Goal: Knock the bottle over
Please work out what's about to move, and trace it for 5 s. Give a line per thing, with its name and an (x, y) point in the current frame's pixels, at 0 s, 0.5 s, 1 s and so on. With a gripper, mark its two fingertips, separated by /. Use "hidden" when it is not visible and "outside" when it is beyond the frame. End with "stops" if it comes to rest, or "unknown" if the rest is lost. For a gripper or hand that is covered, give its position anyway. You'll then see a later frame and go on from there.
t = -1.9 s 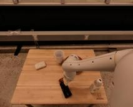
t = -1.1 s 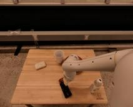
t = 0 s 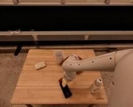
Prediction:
clear plastic bottle with white cap: (96, 86) (96, 86) (96, 86) (96, 86) (96, 86) (96, 86) (96, 86) (96, 86) (94, 85) (88, 83) (84, 81)
robot's right gripper: (63, 86)/(73, 78) (62, 84)/(72, 74) (68, 76)/(79, 67) (79, 74)/(91, 66) (84, 73)/(97, 66) (86, 77)/(100, 71) (90, 81)/(105, 76) (91, 86)/(108, 82) (86, 90)/(102, 86) (82, 88)/(97, 83) (78, 83)/(91, 77)

